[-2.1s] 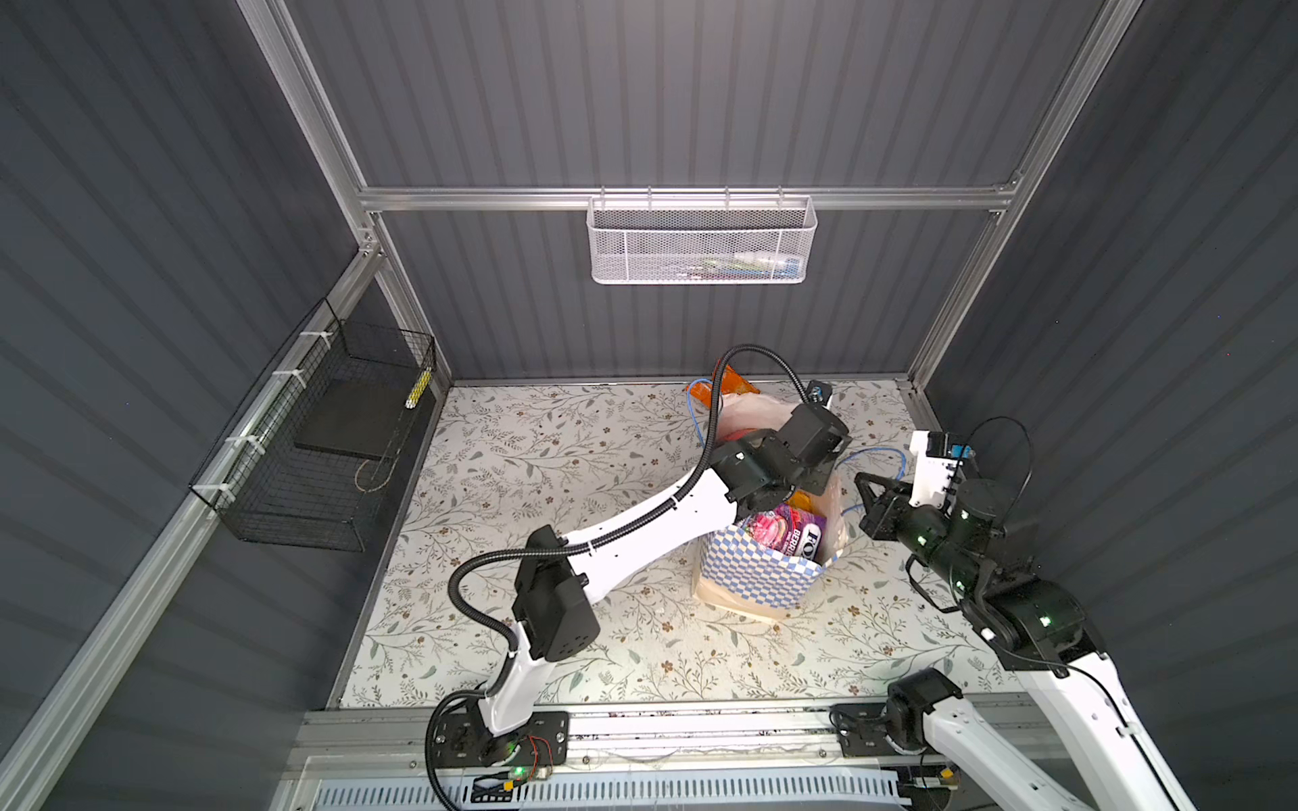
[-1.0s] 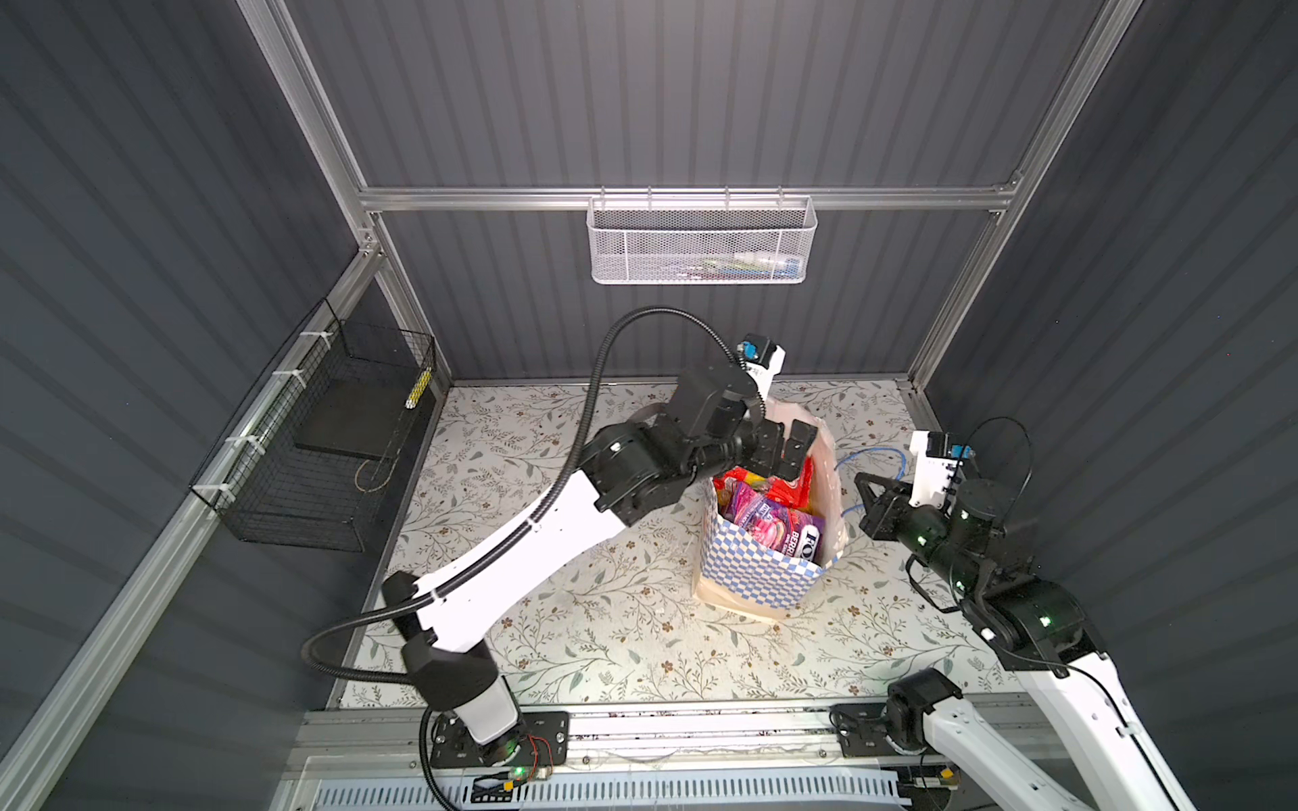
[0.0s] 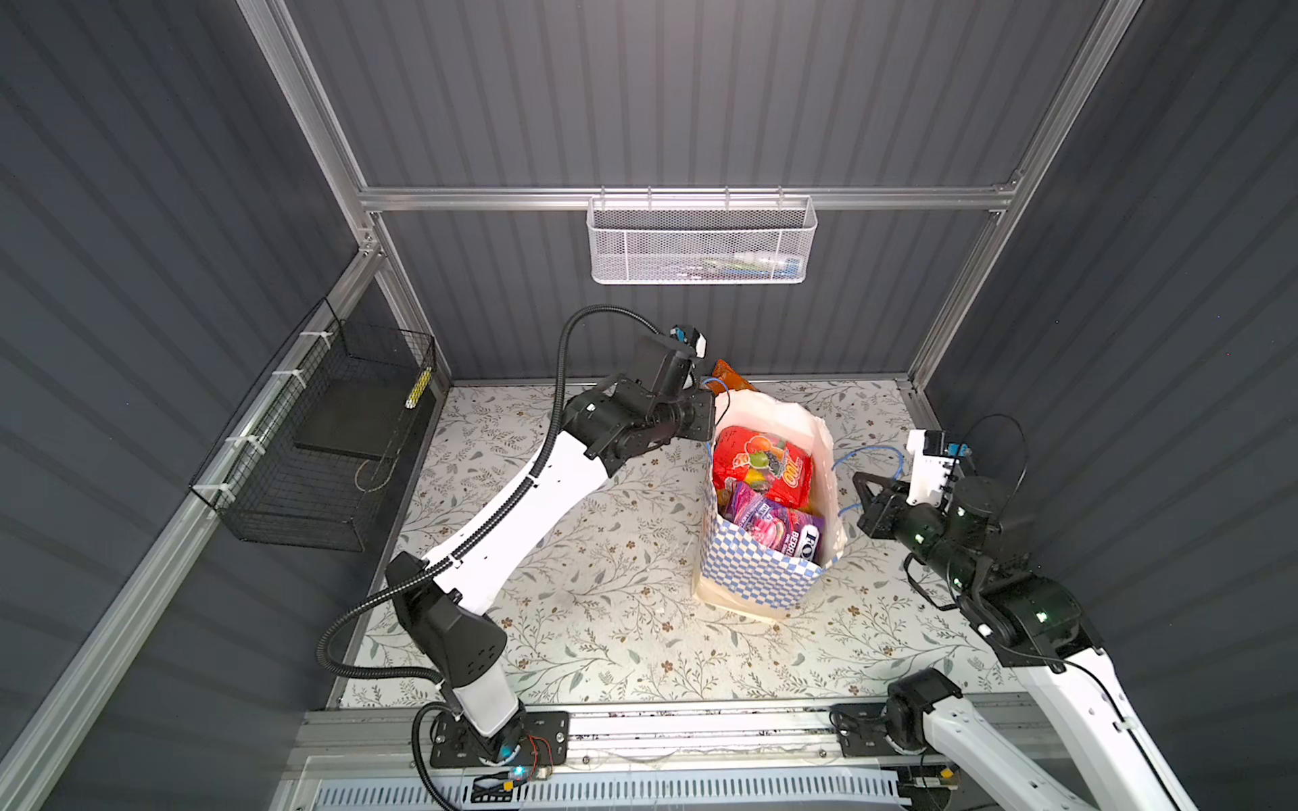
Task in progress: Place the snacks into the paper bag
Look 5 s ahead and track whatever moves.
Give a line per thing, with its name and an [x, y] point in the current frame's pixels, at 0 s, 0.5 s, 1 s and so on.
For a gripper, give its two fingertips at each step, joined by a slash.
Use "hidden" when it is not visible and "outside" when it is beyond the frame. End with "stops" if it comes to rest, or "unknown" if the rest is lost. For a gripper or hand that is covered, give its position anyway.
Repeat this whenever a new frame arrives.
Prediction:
blue checkered paper bag: [769, 509] [731, 495] [679, 489] [660, 481] stops
red snack bag: [763, 466] [724, 457] [661, 452] [637, 446] stops
purple and pink candy bag: [773, 523] [737, 497] [678, 483] [659, 483] [665, 481] stops
robot's left gripper: [702, 405]/[712, 407] [682, 391]/[683, 391] [591, 383]/[591, 383] [565, 399]/[566, 399] [559, 404]/[559, 403] [556, 416]/[557, 416] [546, 435]/[546, 435] [561, 445]/[561, 445] stops
robot's right gripper: [855, 475]/[855, 475] [823, 432]/[823, 432] [742, 396]/[742, 396] [711, 397]/[711, 397] [704, 400]/[704, 400] [752, 357]/[790, 356] [814, 377]/[842, 401] [753, 403]/[767, 435] [724, 400]/[731, 431] [720, 395]/[723, 420] [720, 394]/[720, 396]

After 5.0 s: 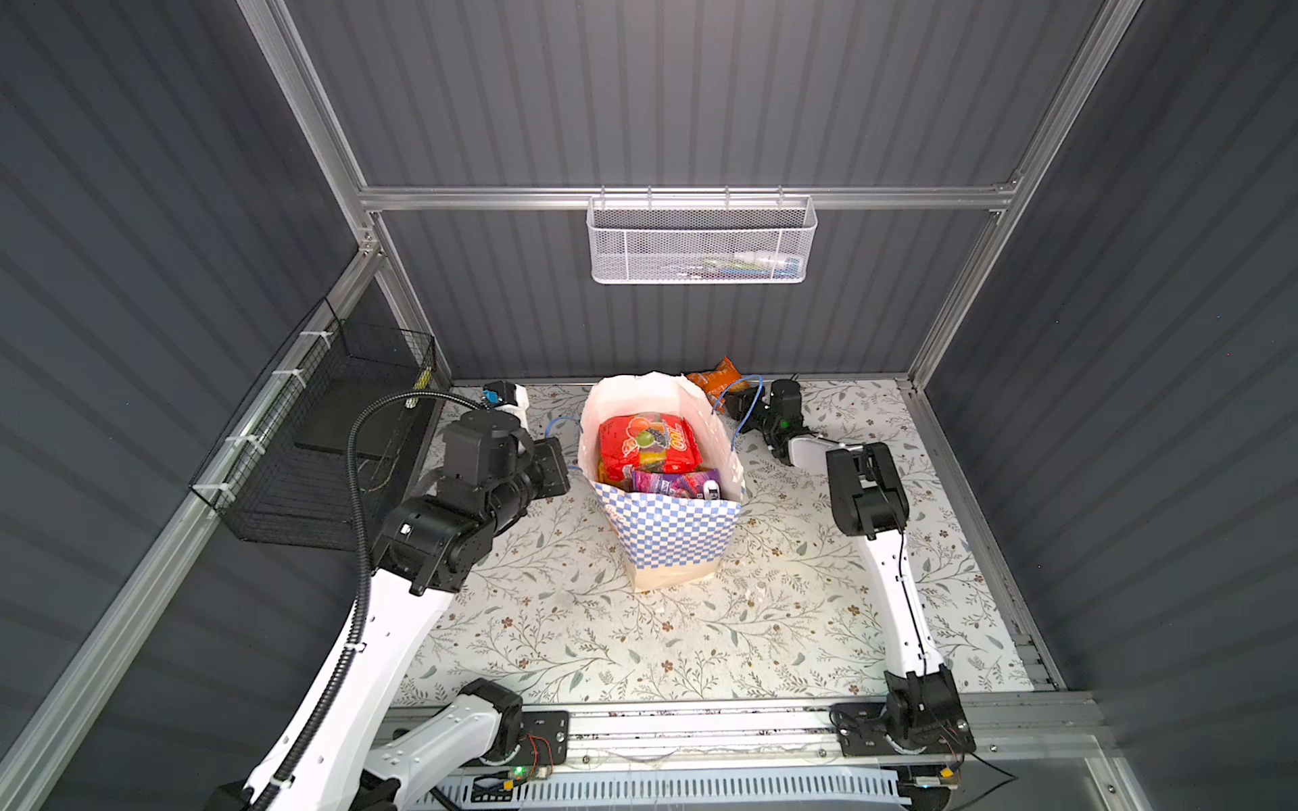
orange snack bag: [718, 385] [769, 356] [829, 333] [759, 343] [668, 432] [649, 441] [629, 450] stops
robot's right gripper: [721, 393]/[721, 394] [763, 370]/[763, 370] [827, 360]/[827, 360] [772, 384]/[772, 384] [681, 456]/[681, 456] [654, 468]/[655, 468] [646, 449]/[668, 443] [595, 447]/[616, 441] [611, 458]/[636, 454] [665, 398]/[715, 383] [722, 416]/[756, 412]

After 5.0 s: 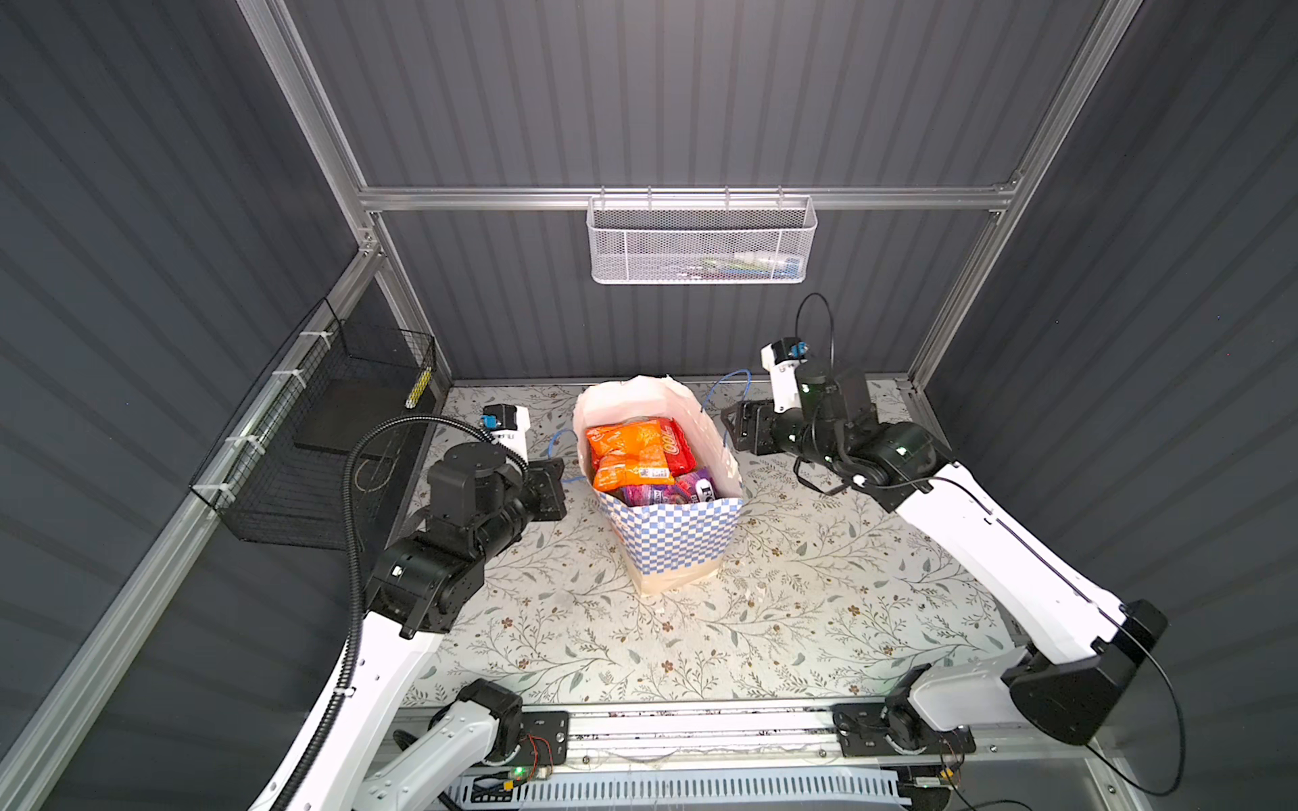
blue checkered paper bag: [661, 487] [661, 483] [689, 500] [699, 519] stops
orange snack bag: [631, 452] [631, 445] [693, 458] [678, 483] stops
red snack bag: [649, 454] [645, 451] [700, 470] [692, 491] stops
purple and pink candy bag: [663, 493] [658, 491] [696, 505] [699, 543] stops
robot's left gripper: [560, 463]/[560, 463] [584, 421]/[584, 421] [609, 411]/[609, 411] [605, 432]/[623, 426] [580, 429]/[621, 423] [474, 449]/[527, 434] [479, 520]/[532, 493] [464, 521]/[515, 498] [472, 516]/[521, 499] [488, 503]/[537, 491] [494, 497]/[542, 489]
robot's right gripper: [723, 415]/[762, 410] [717, 410]/[717, 410] [757, 444]/[757, 444] [765, 460]/[782, 458] [781, 448]/[817, 442] [873, 459]/[915, 453] [861, 482]/[920, 495] [889, 499]/[941, 521] [878, 492]/[928, 509] [861, 477]/[910, 489] [860, 477]/[910, 488]

